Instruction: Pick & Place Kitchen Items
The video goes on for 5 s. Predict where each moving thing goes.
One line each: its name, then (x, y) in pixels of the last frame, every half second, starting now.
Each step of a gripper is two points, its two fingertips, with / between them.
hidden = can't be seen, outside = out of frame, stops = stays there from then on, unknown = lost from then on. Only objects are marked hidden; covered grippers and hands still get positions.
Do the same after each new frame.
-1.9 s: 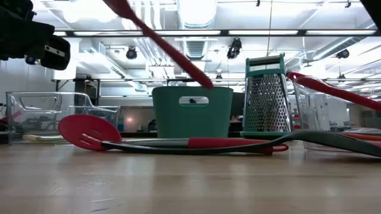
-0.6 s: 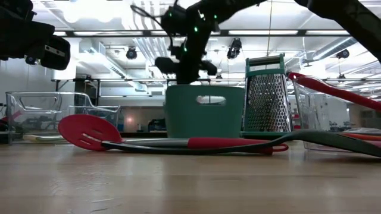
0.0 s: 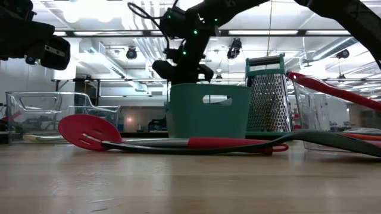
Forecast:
black serving spoon: (256, 146) (256, 146) (256, 146) (256, 146) (257, 146) (259, 147) (261, 147) (244, 130) (196, 50) (196, 23) (201, 56)
robot's right gripper: (173, 96)/(178, 95) (149, 64)/(157, 66) (177, 43)/(179, 51) (223, 60)/(222, 65) (277, 133)/(270, 126) (284, 151)/(278, 143) (284, 161)/(281, 157) (256, 141)/(255, 138) (200, 60)/(202, 60) (186, 25)/(189, 23) (193, 55)/(197, 53)

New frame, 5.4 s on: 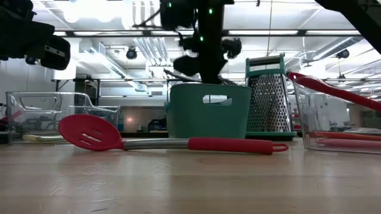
black serving spoon: (204, 83) (201, 100) hidden hidden hidden hidden hidden hidden hidden hidden hidden
red slotted spoon with steel shaft: (168, 141) (168, 141) (168, 141) (168, 141) (168, 141) (168, 141) (168, 141) (168, 141) (167, 141) (164, 131) (169, 86)
robot's right gripper: (206, 86)/(209, 84) (209, 107)/(212, 105) (204, 108)/(212, 103) (167, 82)/(178, 78) (110, 68)/(121, 69) (100, 74)/(110, 75) (94, 107)/(108, 105) (101, 126)/(114, 123) (101, 132)/(107, 131) (105, 122)/(106, 122) (98, 74)/(99, 74)

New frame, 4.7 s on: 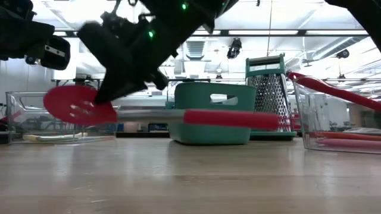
red slotted spoon with steel shaft: (163, 114) (173, 67) (192, 34) (195, 63) (197, 82) (201, 87) (206, 95) (207, 101) (207, 105) (208, 108) (208, 108)
robot's right gripper: (99, 103)/(100, 103) (115, 60)/(116, 60) (152, 31)/(152, 31) (164, 58)/(164, 58) (177, 84)/(178, 84) (175, 79)/(176, 79) (179, 87)/(180, 87) (181, 93)/(183, 92) (176, 83)/(183, 82) (173, 52)/(179, 51) (202, 39)/(202, 39)

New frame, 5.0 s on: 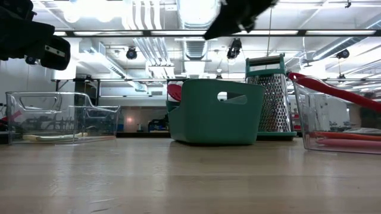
robot's left gripper: (52, 33)/(50, 33) (52, 33)/(50, 33) (52, 33)/(50, 32) (52, 33)/(50, 32) (52, 33)/(50, 32) (52, 33)/(50, 32) (52, 33)/(51, 32) (52, 33)/(50, 32) (52, 33)/(50, 32) (56, 37)/(54, 36) (85, 66)/(85, 66)
robot's right gripper: (202, 39)/(202, 39) (245, 38)/(245, 38) (258, 49)/(258, 49) (286, 21)/(286, 21) (301, 38)/(301, 38) (305, 42)/(305, 42) stops

